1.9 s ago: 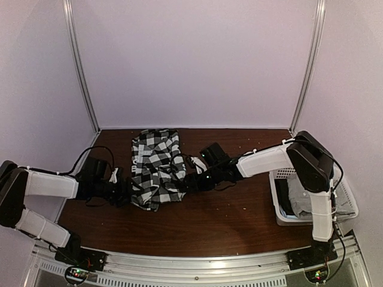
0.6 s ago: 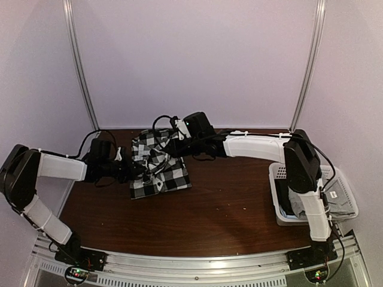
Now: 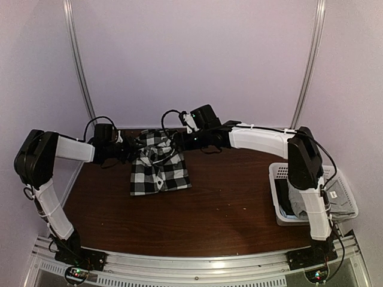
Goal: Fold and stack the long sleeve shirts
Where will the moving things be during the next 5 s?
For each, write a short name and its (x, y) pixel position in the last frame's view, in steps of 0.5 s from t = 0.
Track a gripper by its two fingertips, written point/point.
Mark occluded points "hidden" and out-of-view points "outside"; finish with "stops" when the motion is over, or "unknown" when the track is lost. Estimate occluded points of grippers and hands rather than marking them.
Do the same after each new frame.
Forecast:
black and white plaid shirt: (159, 164) (159, 163) (159, 163) (159, 164) (159, 164) (159, 164) (159, 163) (159, 163) (159, 163) (163, 171) (168, 186)
left gripper: (145, 145)/(144, 148) (144, 141)/(142, 144) (144, 139)/(142, 142) (143, 140)/(141, 143) (140, 141)/(137, 150) (164, 157)/(157, 164) (165, 165)/(163, 171) (162, 163)/(161, 169) (161, 166)/(160, 170) (161, 178)/(159, 183) (155, 190)/(152, 194)
right gripper: (171, 143)/(173, 146) (178, 137)/(181, 144) (167, 163)/(174, 169) (162, 159)/(166, 164) (158, 155)/(161, 159) (163, 131)/(167, 136) (171, 154)/(178, 161) (169, 161)/(174, 167) (162, 171)/(166, 175) (167, 187)/(172, 196) (179, 202)/(184, 209)

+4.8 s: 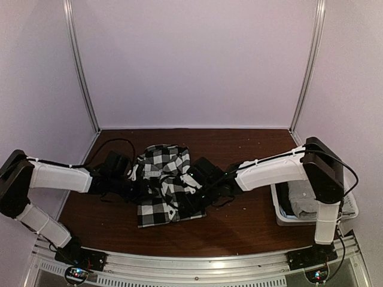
black and white plaid shirt: (168, 186) (168, 186) (168, 186) (168, 186) (168, 186) (170, 194) (172, 199) stops
left gripper: (157, 191)/(155, 196) (149, 188)/(147, 192) (147, 183)/(145, 187) (147, 181)/(145, 185) (154, 188)/(152, 191) (157, 217)/(154, 219) (156, 218)/(154, 220) (156, 209)/(154, 211) (156, 210)/(154, 213) (155, 218)/(153, 220) (154, 219)/(152, 222)
right gripper: (176, 209)/(181, 216) (185, 187)/(189, 192) (186, 176)/(190, 180) (186, 175)/(190, 179) (188, 178)/(191, 181) (204, 215)/(206, 217) (205, 213)/(207, 216) (192, 198)/(196, 202) (168, 197)/(179, 204) (163, 188)/(176, 198) (154, 176)/(163, 185)

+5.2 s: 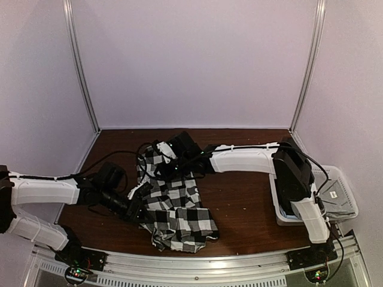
black and white plaid shirt: (172, 200) (172, 200) (172, 200) (172, 200) (172, 200) (169, 189) stops
left gripper: (154, 220)/(152, 222) (154, 220)/(153, 222) (156, 219)/(154, 221) (156, 218)/(154, 220) (155, 216)/(153, 218) (151, 196)/(148, 199) (148, 188)/(145, 191) (145, 180)/(144, 183) (145, 177)/(144, 180) (145, 176)/(144, 179) (144, 174)/(143, 176)
right gripper: (154, 173)/(163, 181) (178, 179)/(188, 186) (213, 219)/(220, 226) (209, 232)/(216, 236) (209, 233)/(214, 236) (191, 193)/(194, 197) (186, 179)/(189, 183) (184, 169)/(187, 174) (182, 171)/(189, 178) (165, 182)/(172, 193) (161, 173)/(166, 182)

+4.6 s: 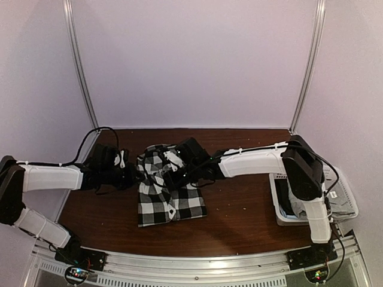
left gripper: (145, 176)/(144, 179) (144, 173)/(142, 176) (142, 169)/(141, 172) (143, 170)/(142, 173) (144, 171)/(142, 174) (136, 166)/(132, 172) (142, 174)/(136, 180) (145, 182)/(142, 187) (143, 185)/(141, 188) (142, 186)/(140, 189) (144, 182)/(142, 185)
right gripper: (163, 178)/(169, 190) (160, 171)/(165, 179) (157, 163)/(160, 167) (157, 170)/(160, 173) (160, 178)/(165, 182) (160, 179)/(167, 185) (160, 174)/(167, 182) (174, 171)/(180, 179) (178, 173)/(182, 179) (173, 173)/(177, 178) (174, 172)/(180, 177)

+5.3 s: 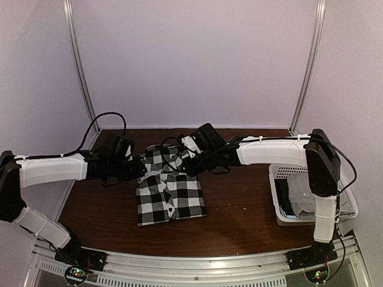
left gripper: (147, 170)/(145, 173) (164, 180)/(162, 184) (163, 183)/(161, 187) (162, 185)/(160, 189) (161, 184)/(158, 189) (156, 187)/(154, 196) (145, 219)/(141, 226) (145, 222)/(143, 227) (146, 225)/(144, 228) (147, 225)/(146, 228) (144, 204)/(143, 207)
right gripper: (180, 168)/(188, 175) (188, 182)/(195, 189) (182, 186)/(187, 192) (176, 189)/(180, 194) (175, 187)/(180, 192) (188, 182)/(195, 189) (200, 205)/(205, 211) (200, 205)/(204, 210) (199, 206)/(202, 210) (201, 208)/(203, 211) (195, 187)/(197, 190)

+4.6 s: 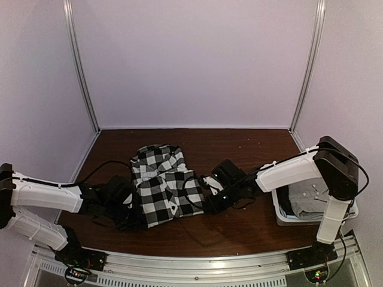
black and white plaid shirt: (165, 185) (166, 177) (167, 169) (174, 174) (178, 176) (177, 173) (175, 169) (175, 172) (176, 178) (177, 183) (178, 185)
left gripper: (148, 225)/(146, 228) (143, 195)/(141, 198) (139, 165)/(137, 168) (148, 167)/(146, 170) (152, 165)/(150, 168) (150, 157)/(148, 160) (150, 150)/(144, 154) (154, 153)/(147, 158) (162, 168)/(157, 172) (168, 181)/(164, 186) (163, 186)/(155, 191)
right gripper: (202, 208)/(204, 211) (193, 180)/(195, 182) (184, 151)/(186, 154) (190, 157)/(191, 160) (196, 160)/(198, 163) (198, 153)/(200, 156) (197, 148)/(201, 153) (198, 158)/(203, 163) (196, 176)/(202, 181) (193, 188)/(200, 194) (186, 167)/(193, 175)

